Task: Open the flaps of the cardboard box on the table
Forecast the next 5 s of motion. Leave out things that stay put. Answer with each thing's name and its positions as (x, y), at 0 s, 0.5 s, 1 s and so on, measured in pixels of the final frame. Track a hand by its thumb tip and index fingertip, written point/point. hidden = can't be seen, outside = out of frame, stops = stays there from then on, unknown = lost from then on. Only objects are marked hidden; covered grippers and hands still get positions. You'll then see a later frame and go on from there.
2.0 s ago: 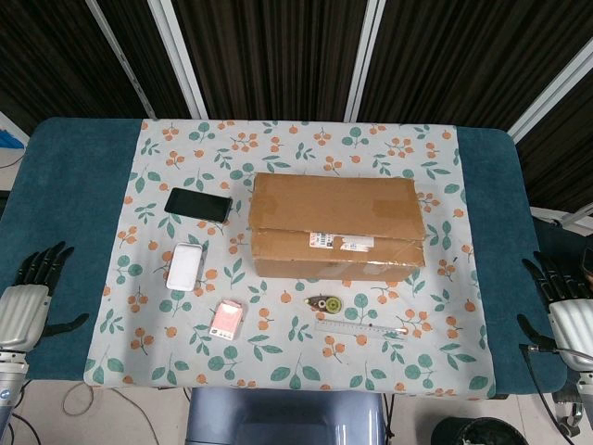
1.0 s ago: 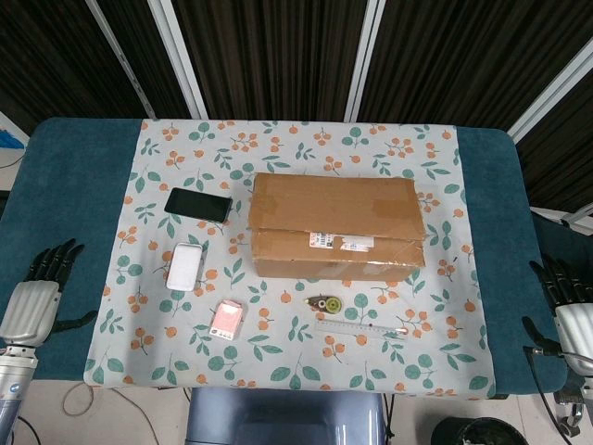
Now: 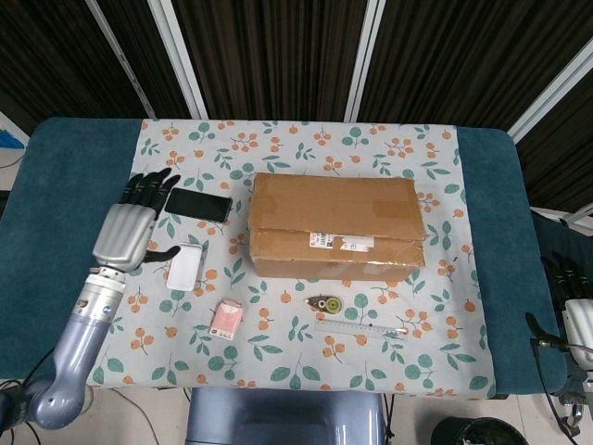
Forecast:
brown cardboard box: (336, 227) (336, 227) (337, 226) (339, 215) (339, 193) (336, 226) stops
left robot hand: (179, 248)/(180, 176) (247, 240)/(262, 174) (279, 220)/(298, 164) (281, 153)/(301, 95) (275, 122)/(292, 64) (256, 143)/(265, 83) (189, 206)/(187, 136) (106, 265)/(89, 199) (90, 285)/(66, 223) stops
right robot hand: (527, 313)/(541, 258) (531, 311)/(550, 256) (534, 312)/(554, 257) (536, 313)/(559, 258) (545, 311)/(571, 257) (545, 311)/(570, 256) (542, 297)/(564, 240) (494, 254)/(502, 195) (422, 195)/(408, 150) (377, 178)/(356, 157) (369, 188)/(354, 173)

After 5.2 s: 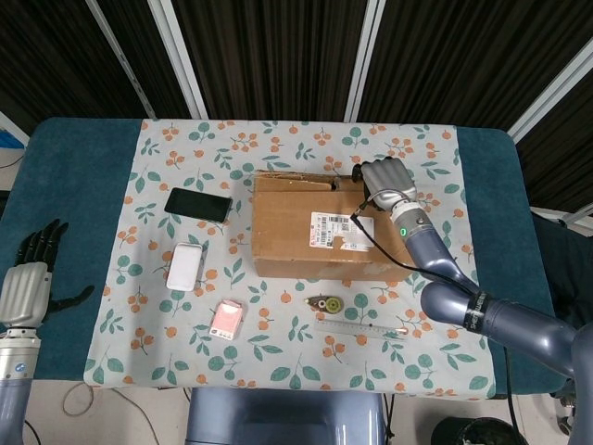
right robot hand: (366, 192)/(354, 180) (368, 198)/(357, 188) (366, 200)/(356, 191) (357, 195)/(346, 183) (352, 195)/(340, 183) (347, 199)/(334, 184) (343, 205)/(333, 190) (341, 213)/(329, 197) (339, 222)/(327, 206) (342, 236)/(331, 219) (341, 254)/(331, 240)

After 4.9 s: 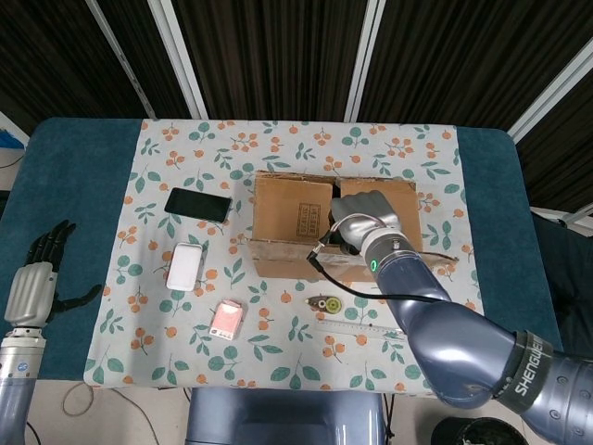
brown cardboard box: (344, 229) (340, 235) (336, 238) stops
left robot hand: (101, 285)/(76, 223) (102, 285)/(77, 224) (103, 286)/(79, 224) (107, 287)/(90, 225) (127, 269)/(130, 205) (210, 230)/(238, 193) (272, 225)/(308, 203) (316, 237)/(349, 221) (329, 247)/(360, 235) (330, 248)/(357, 238) (330, 248)/(355, 239)
right robot hand: (343, 248)/(333, 234) (359, 247)/(345, 218) (393, 227)/(372, 171) (507, 234)/(514, 170) (552, 270)/(574, 210) (561, 278)/(580, 216) (564, 279)/(585, 220) (567, 278)/(591, 223) stops

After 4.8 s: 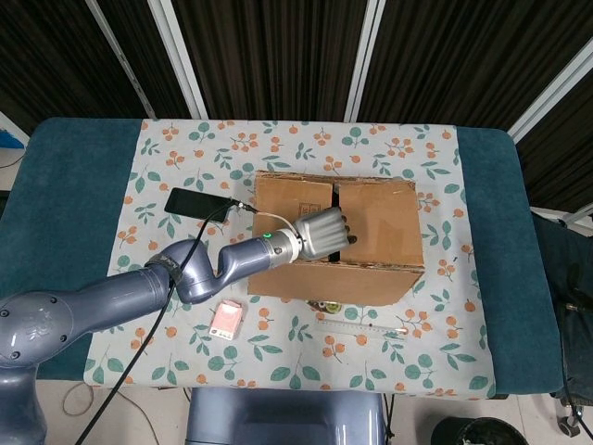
brown cardboard box: (336, 238) (335, 238) (335, 237) (334, 233) (334, 231) (334, 231) (313, 230) (324, 238) stops
left robot hand: (331, 248)/(356, 239) (330, 248)/(355, 239) (332, 235)/(359, 224) (327, 222)/(354, 209) (304, 220)/(333, 204) (273, 211)/(303, 197) (208, 216)/(237, 197) (172, 220)/(207, 192) (100, 260)/(98, 197) (75, 281)/(60, 223) (76, 279)/(59, 222)
right robot hand: (568, 276)/(591, 223) (568, 274)/(591, 222) (568, 272)/(589, 221) (569, 267)/(584, 219) (569, 266)/(583, 219) (566, 265)/(579, 220) (562, 267)/(574, 221) (562, 267)/(574, 220) (539, 245)/(549, 202) (446, 222)/(414, 182) (348, 237)/(322, 219)

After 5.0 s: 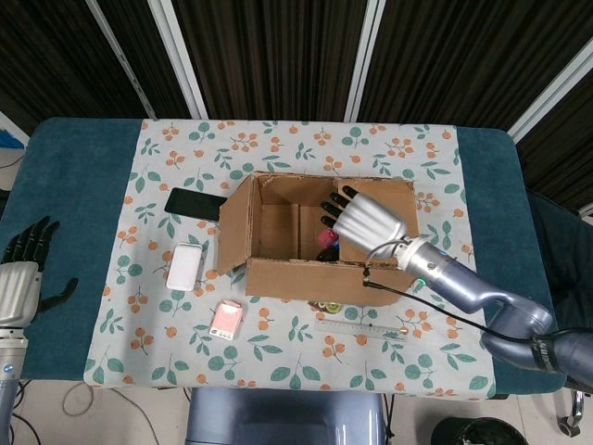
brown cardboard box: (322, 238) (321, 238) (324, 239) (327, 239) (335, 238) (336, 235) (336, 233) (336, 232) (337, 231) (344, 230) (350, 232)
left robot hand: (76, 279)/(59, 222) (79, 278)/(62, 222) (80, 277)/(63, 222) (81, 277)/(64, 222) (84, 279)/(66, 222) (85, 279)/(68, 223) stops
right robot hand: (348, 237)/(322, 219) (346, 242)/(321, 225) (349, 244)/(331, 231) (354, 245)/(339, 233) (365, 237)/(351, 224) (378, 228)/(365, 213) (391, 222)/(378, 207) (405, 218)/(392, 202) (418, 214)/(405, 197) (439, 209)/(427, 192) (483, 206)/(471, 186)

